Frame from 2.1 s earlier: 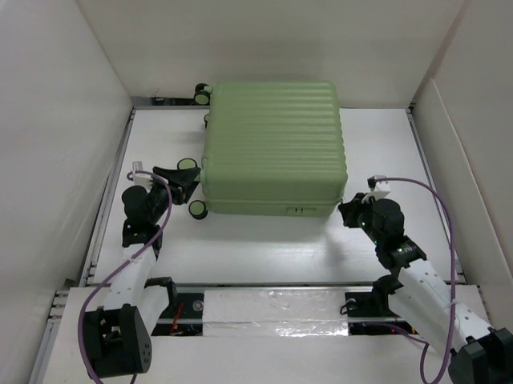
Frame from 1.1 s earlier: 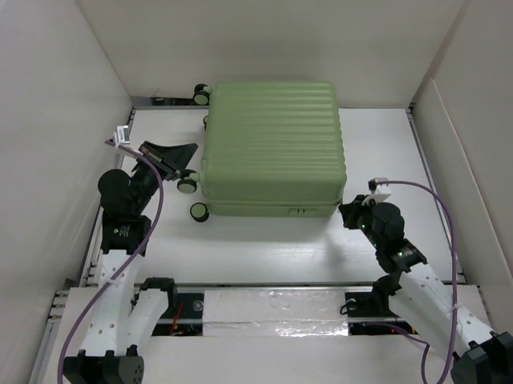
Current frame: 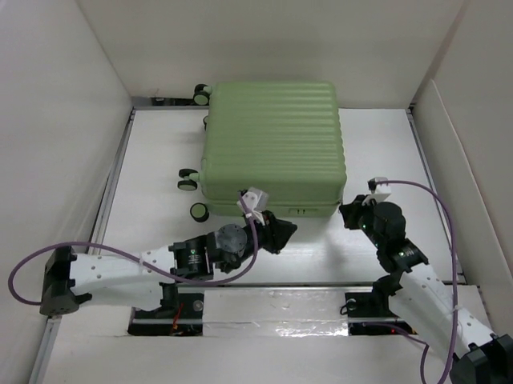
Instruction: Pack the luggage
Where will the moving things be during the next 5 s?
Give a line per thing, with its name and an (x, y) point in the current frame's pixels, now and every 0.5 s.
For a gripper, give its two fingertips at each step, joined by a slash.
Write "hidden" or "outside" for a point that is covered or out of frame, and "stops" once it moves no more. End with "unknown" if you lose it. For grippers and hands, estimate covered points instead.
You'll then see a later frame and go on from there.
green hard-shell suitcase: (273, 150) (272, 150) (269, 148) (266, 145) (265, 146) (265, 146) (265, 146) (269, 146) (297, 149) (342, 157) (347, 158)
robot's left gripper: (292, 222)/(296, 224) (274, 219)/(293, 218) (293, 216)/(309, 215) (294, 216)/(311, 215) (217, 182)/(236, 171) (151, 177)/(163, 153) (170, 167)/(178, 147) (174, 168)/(179, 154) (210, 174)/(218, 162) (262, 196)/(275, 189) (222, 157)/(240, 143)
robot's right gripper: (339, 206)/(339, 206) (339, 208)/(339, 208) (332, 215)/(332, 215) (310, 219)/(310, 219) (308, 218)/(308, 218) (308, 218)/(308, 218) (307, 219)/(307, 219) (307, 219)/(307, 219) (295, 219)/(295, 219) (269, 223)/(269, 223) (278, 234)/(278, 234)

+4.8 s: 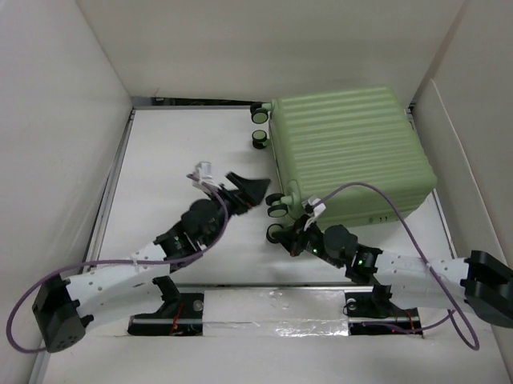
green hard-shell suitcase: (347, 158) (347, 158) (347, 158) (347, 158) (347, 158) (323, 156) (283, 145) (264, 140) stops
robot's left gripper: (249, 187)/(269, 178) (227, 133)/(243, 117) (252, 118)/(264, 103) (260, 108)/(266, 94) (260, 106)/(263, 96) (234, 126)/(235, 117) (191, 159)/(193, 150) (182, 174)/(187, 165) (185, 140)/(193, 131) (267, 163)/(273, 164) (276, 208)/(283, 210)
robot's right gripper: (272, 232)/(272, 232) (289, 234)/(289, 234) (292, 236)/(292, 236) (295, 237)/(295, 237) (306, 236)/(312, 234) (323, 227)/(329, 226) (327, 186)/(330, 186) (323, 175)/(326, 174) (334, 180)/(335, 179) (329, 192)/(333, 190) (325, 193)/(329, 192)

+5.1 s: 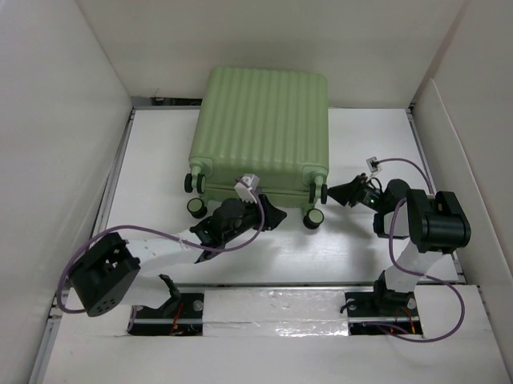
green hard-shell suitcase: (261, 138) (261, 138) (261, 138) (261, 138) (263, 137) (266, 131) (268, 134) (268, 134) (268, 133) (270, 133) (278, 134)
robot's left gripper: (278, 211)/(285, 212) (282, 209)/(300, 215) (300, 197)/(316, 204) (316, 189)/(332, 196) (327, 190)/(343, 195) (334, 178)/(353, 183) (267, 152)/(287, 152) (187, 176)/(211, 164) (199, 186)/(217, 180) (211, 183)/(225, 179) (232, 190)/(242, 187)
robot's right gripper: (326, 190)/(329, 189) (323, 188)/(325, 186) (323, 188)/(323, 188) (322, 192)/(322, 192) (314, 202)/(314, 202) (293, 192)/(293, 192) (285, 204)/(285, 204) (278, 224)/(287, 221) (286, 209)/(298, 206) (293, 207)/(305, 205) (302, 196)/(314, 195)

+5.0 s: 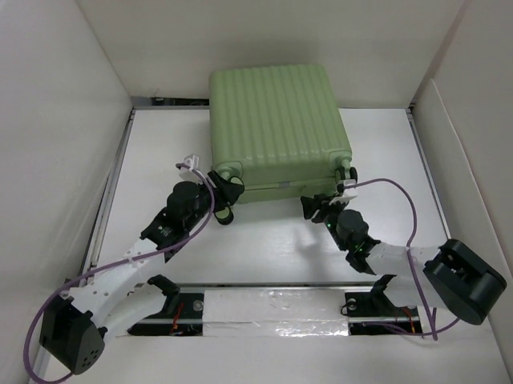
green hard-shell suitcase: (278, 134) (282, 137) (282, 139) (282, 139) (282, 139) (285, 139) (295, 136) stops
robot's left gripper: (232, 191)/(242, 187) (242, 196)/(253, 193) (241, 199)/(253, 196) (241, 199)/(253, 197) (242, 199)/(253, 197) (252, 200)/(263, 197) (279, 200)/(290, 197) (277, 197)/(293, 195) (234, 190)/(236, 189) (250, 218)/(256, 219) (252, 209)/(259, 209)
robot's right gripper: (302, 196)/(314, 195) (306, 189)/(316, 189) (312, 194)/(323, 193) (307, 198)/(317, 196) (309, 192)/(315, 190) (295, 199)/(295, 199) (253, 210)/(253, 210) (235, 246)/(247, 241) (269, 254)/(269, 254) (280, 226)/(280, 226) (289, 222)/(290, 222)

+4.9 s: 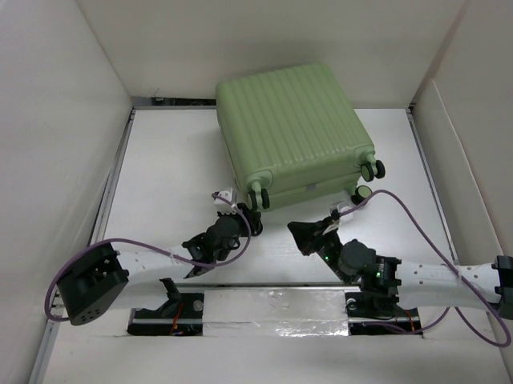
robot's left gripper: (252, 212)/(259, 211) (253, 203)/(259, 202) (257, 202)/(259, 202) (257, 202)/(259, 202) (256, 202)/(258, 202) (254, 202)/(256, 202) (228, 199)/(230, 198) (223, 193)/(225, 193) (238, 213)/(250, 215) (243, 202)/(255, 204) (250, 202)/(255, 203)
robot's right gripper: (289, 222)/(290, 222) (285, 225)/(287, 224) (277, 217)/(290, 211) (245, 199)/(267, 191) (248, 191)/(262, 187) (249, 191)/(264, 188) (259, 195)/(273, 191) (263, 201)/(277, 195) stops

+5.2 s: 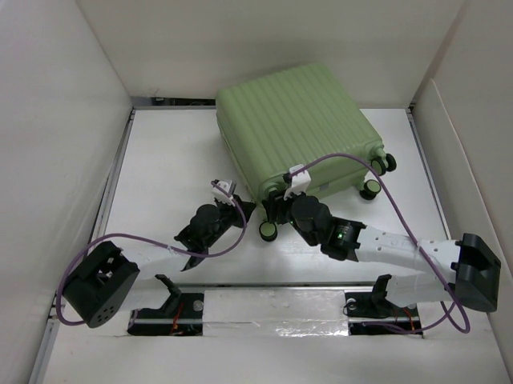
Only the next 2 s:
green hard-shell suitcase: (298, 137) (298, 137) (294, 139) (287, 145) (282, 149)
robot's left gripper: (252, 202)/(254, 202) (244, 192)/(246, 192) (200, 181)/(219, 171) (185, 182)/(203, 170) (170, 173)/(192, 167)
robot's right gripper: (263, 200)/(276, 195) (262, 201)/(275, 195) (252, 201)/(266, 195) (239, 213)/(254, 205) (276, 202)/(303, 187)

